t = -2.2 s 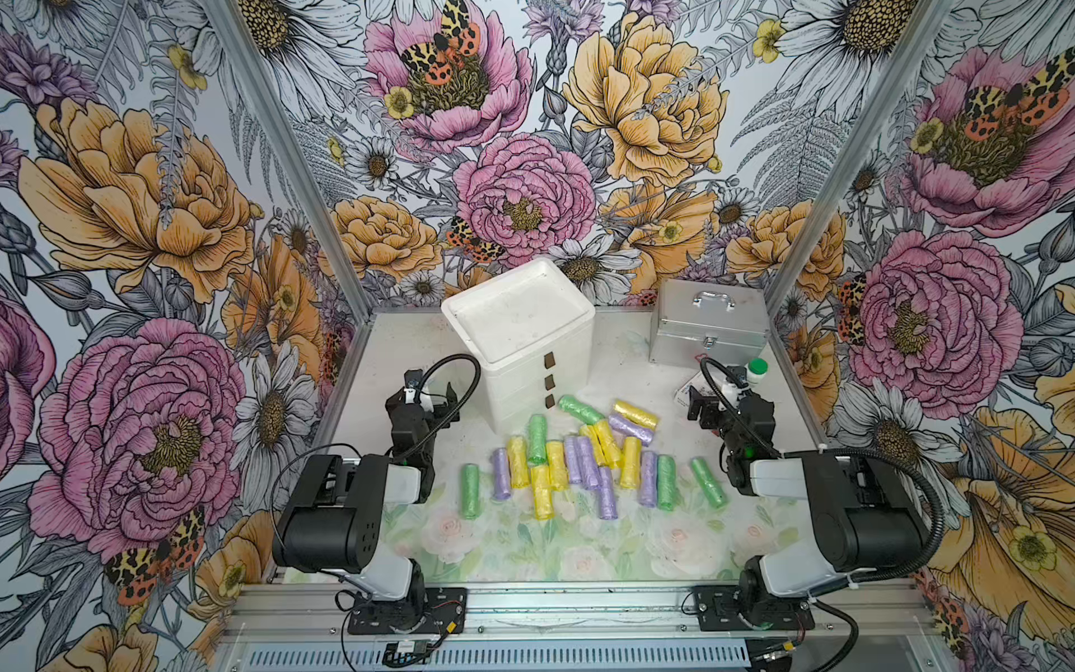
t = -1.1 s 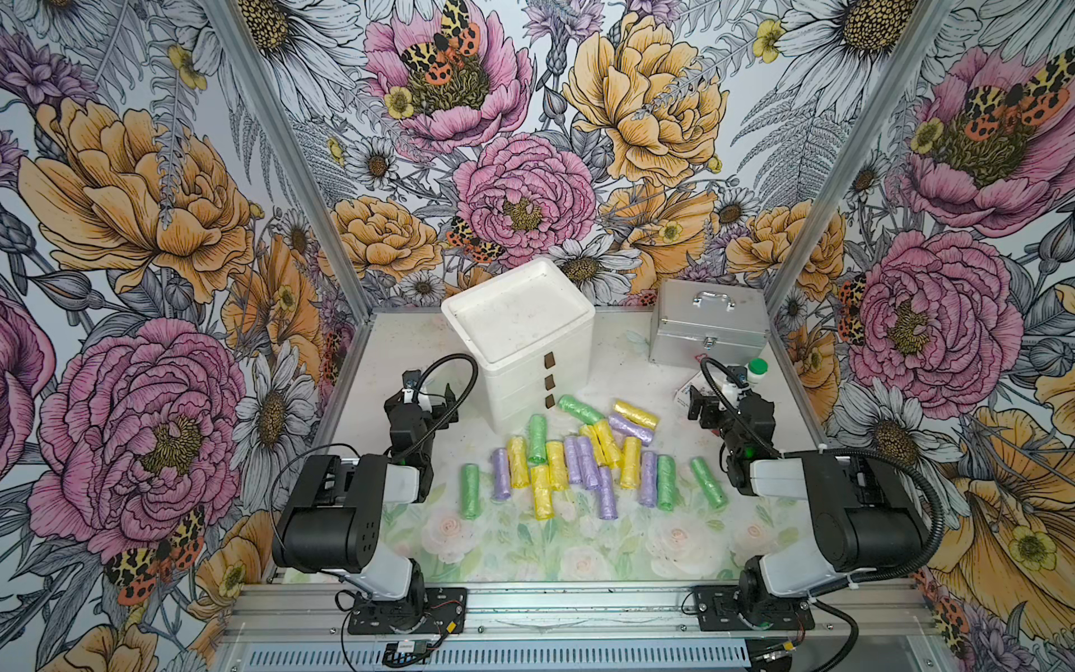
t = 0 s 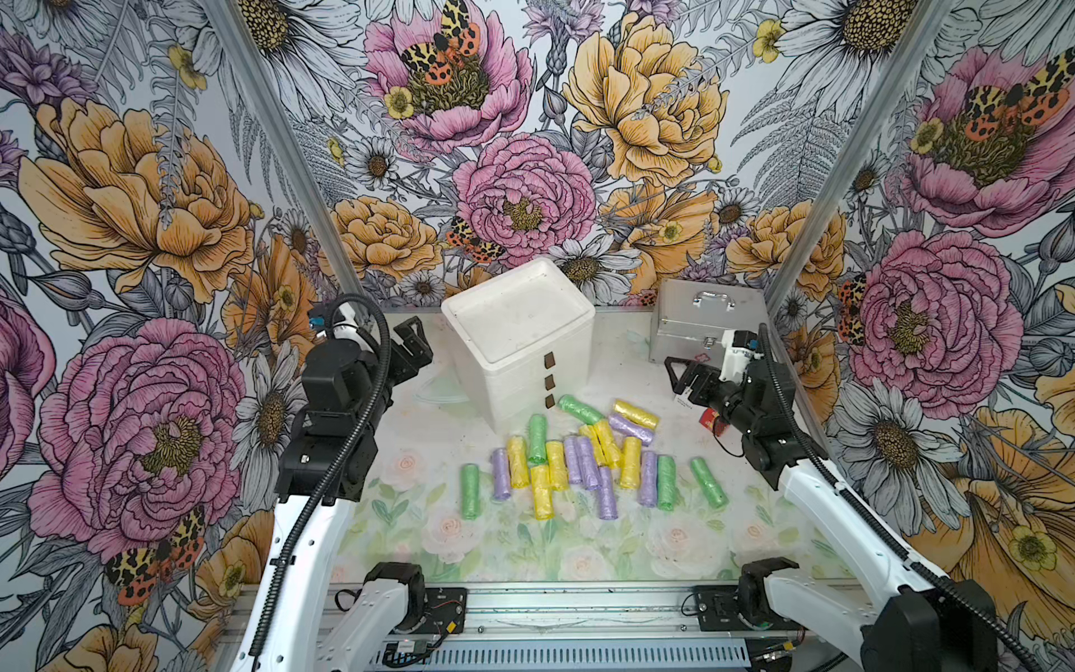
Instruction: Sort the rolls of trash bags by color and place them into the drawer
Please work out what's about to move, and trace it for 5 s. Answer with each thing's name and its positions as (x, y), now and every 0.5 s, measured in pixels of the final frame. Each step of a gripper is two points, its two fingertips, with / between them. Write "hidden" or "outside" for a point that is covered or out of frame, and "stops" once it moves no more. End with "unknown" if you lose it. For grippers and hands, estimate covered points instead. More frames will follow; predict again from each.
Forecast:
white drawer with brown handle: (526, 338) (526, 338) (526, 338) (526, 338) (526, 338) (526, 338) (526, 338) (532, 351) (549, 368) stops
left gripper: (380, 324)/(418, 319) (428, 314)/(454, 312) (443, 319)/(467, 307) (457, 331)/(480, 316) stops
right gripper: (675, 390)/(667, 360) (613, 395)/(601, 370) (600, 396)/(584, 371) (590, 395)/(574, 371) (576, 388)/(564, 369) (563, 380)/(554, 367) (549, 373)/(544, 365) (559, 385)/(556, 378) (581, 407)/(580, 400) (598, 436)/(590, 420) (610, 463)/(598, 441)

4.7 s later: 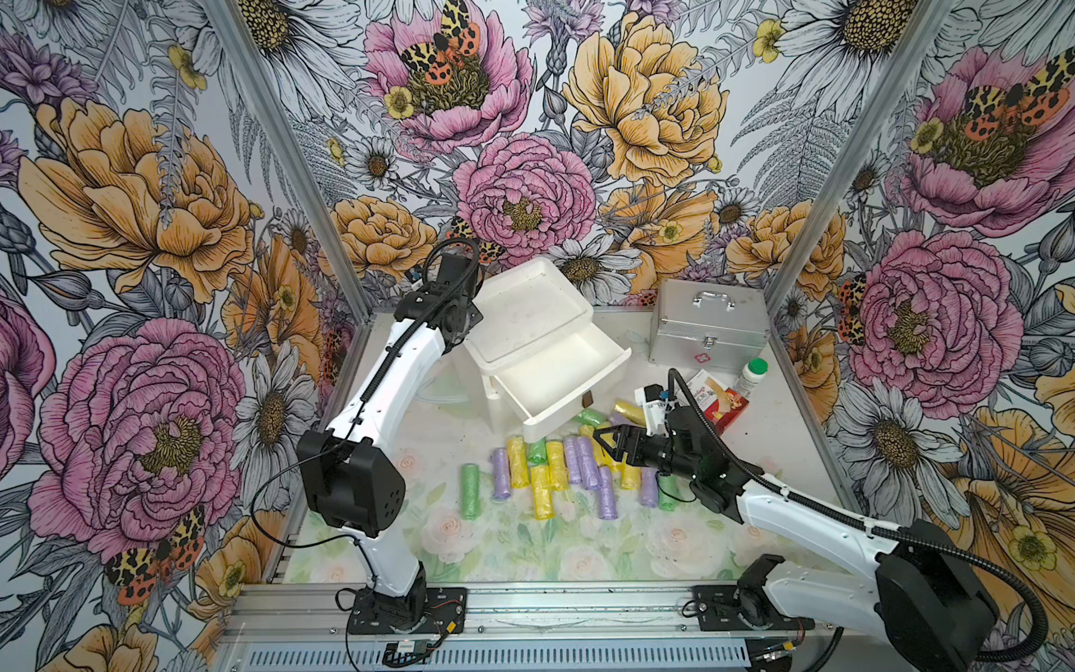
purple trash bag roll: (586, 464) (586, 464) (586, 464) (586, 464) (592, 463) (607, 442) (598, 383) (570, 354) (550, 351) (531, 368) (535, 375)
right gripper: (606, 454)/(593, 432) (613, 469)/(601, 447) (589, 471)/(591, 452) (580, 469)/(589, 456) (587, 466)/(598, 457) (602, 445)/(612, 436) (593, 385)/(603, 376) (566, 356)/(575, 348) (546, 346)/(559, 339) (557, 358)/(556, 343) (608, 408)/(602, 388)

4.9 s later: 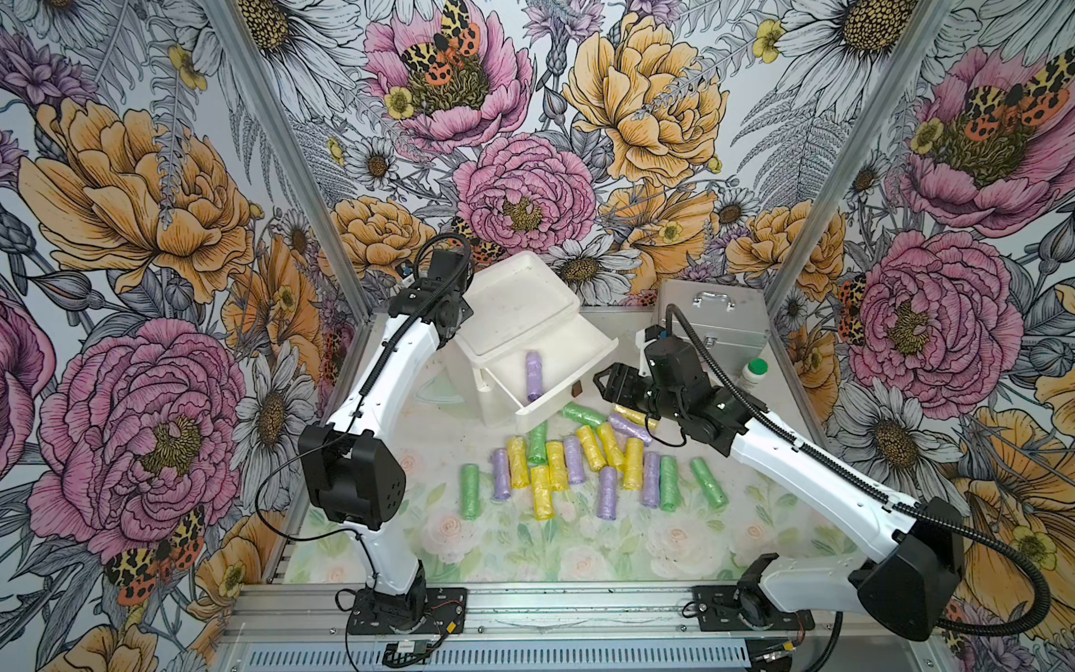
purple trash bag roll: (648, 479) (648, 479) (648, 479) (648, 479) (650, 480) (650, 480) (646, 446) (622, 385) (580, 335) (563, 345) (567, 362)
right gripper: (603, 395)/(595, 376) (628, 459)/(633, 435) (638, 471)/(649, 454) (642, 475)/(655, 462) (640, 478)/(656, 469) (640, 480)/(657, 472) (637, 446)/(652, 437) (614, 384)/(628, 375) (573, 329)/(588, 324) (558, 332)/(573, 330) (576, 344)/(590, 337)

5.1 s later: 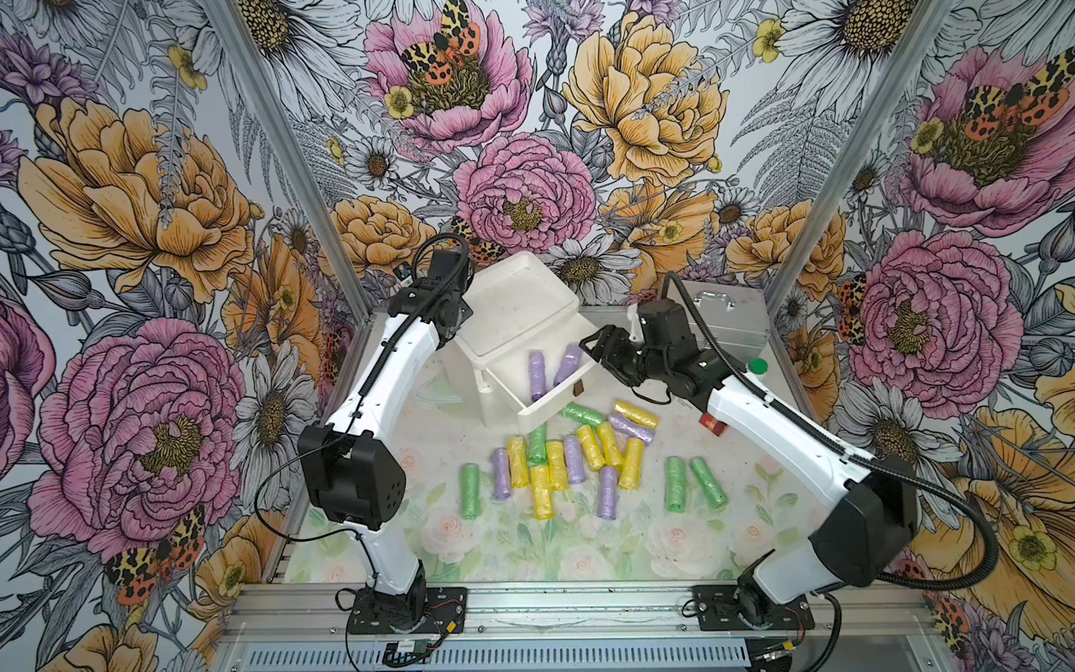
purple trash bag roll: (606, 492) (606, 492) (606, 492) (606, 492) (595, 470) (581, 373) (561, 349) (550, 364) stops
right gripper: (580, 346)/(593, 338) (586, 405)/(602, 398) (593, 465)/(611, 459) (596, 492)/(615, 487) (588, 466)/(602, 460) (576, 368)/(588, 361) (557, 342)/(571, 337) (561, 332)/(579, 317) (627, 391)/(638, 371) (624, 425)/(632, 408) (625, 430)/(636, 418)

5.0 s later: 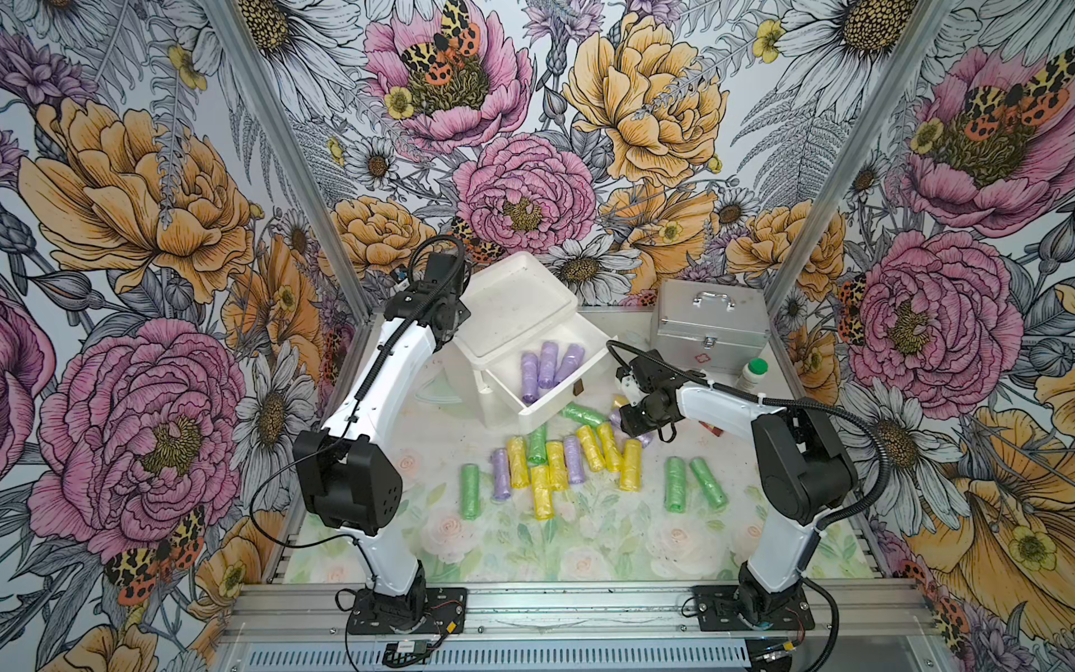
purple trash bag roll: (630, 428) (640, 433) (644, 382) (619, 328) (582, 337) (558, 349) (556, 360) stops
right gripper: (625, 430)/(637, 418) (635, 433)/(647, 422) (636, 382)/(649, 373) (614, 326)/(627, 321) (577, 333)/(590, 329) (550, 338)/(565, 341) (543, 338)/(561, 354) (539, 333)/(557, 349) (547, 337)/(564, 349) (574, 388)/(588, 378) (591, 475)/(598, 455)

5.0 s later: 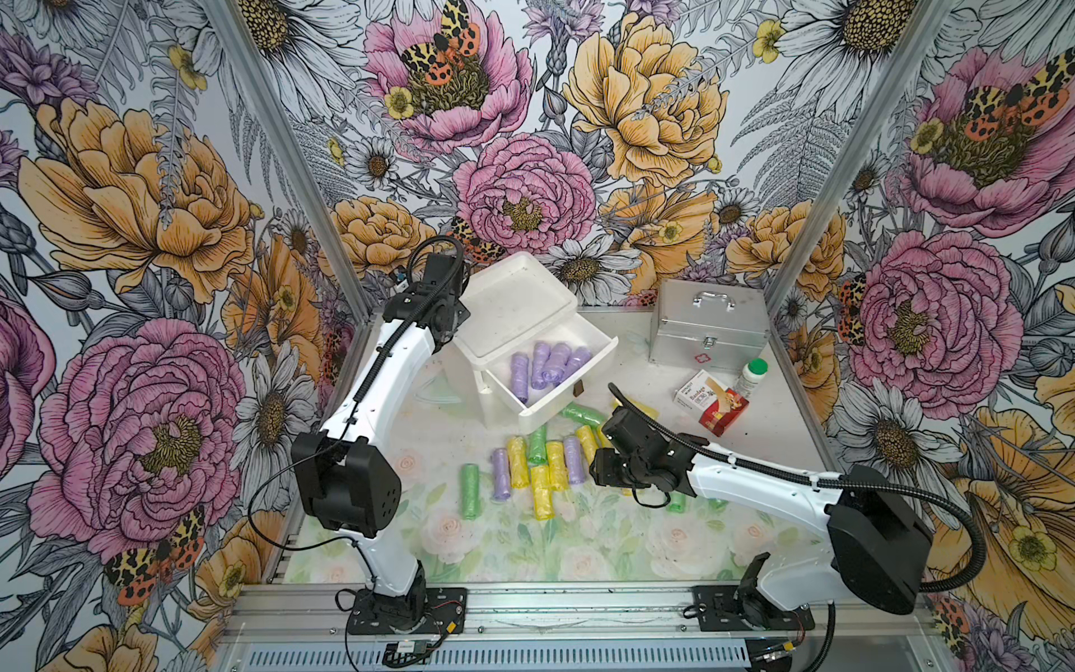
purple trash bag roll: (573, 459) hidden hidden hidden (596, 404) (572, 343) (551, 357) (541, 360) stops
right gripper: (591, 475)/(598, 455) (573, 471)/(586, 459) (576, 475)/(590, 466) (589, 463)/(602, 454) (590, 409)/(603, 402) (565, 344)/(579, 338) (545, 349)/(559, 344) (529, 346)/(544, 344) (532, 344)/(548, 341) (553, 341)/(568, 335) (522, 407)/(543, 422)

